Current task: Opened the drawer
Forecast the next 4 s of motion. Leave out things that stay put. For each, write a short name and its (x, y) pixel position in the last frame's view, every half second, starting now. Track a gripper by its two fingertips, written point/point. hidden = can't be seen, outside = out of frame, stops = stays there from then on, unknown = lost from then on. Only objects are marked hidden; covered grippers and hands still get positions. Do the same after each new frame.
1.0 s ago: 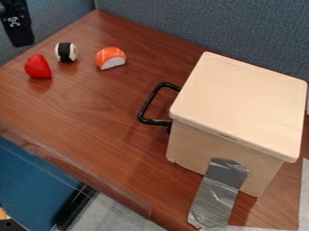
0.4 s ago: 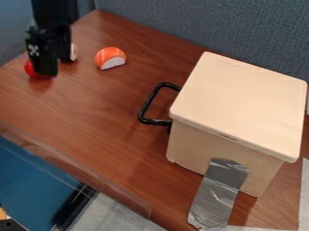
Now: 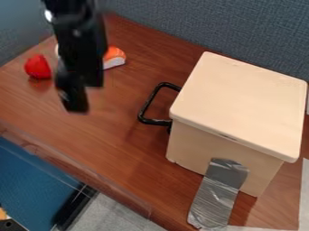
wooden drawer with red front and black handle: (224, 121) (224, 121) (224, 121) (224, 121) (224, 121) (224, 121) (224, 121) (213, 117) (191, 109)
black robot gripper: (78, 112)/(95, 86) (128, 126)/(114, 102) (148, 103)/(123, 83) (151, 101)/(126, 82) (158, 102)/(132, 85) (163, 111)/(137, 94) (161, 113)/(141, 100) (147, 105)/(136, 99) (126, 96)/(116, 91)

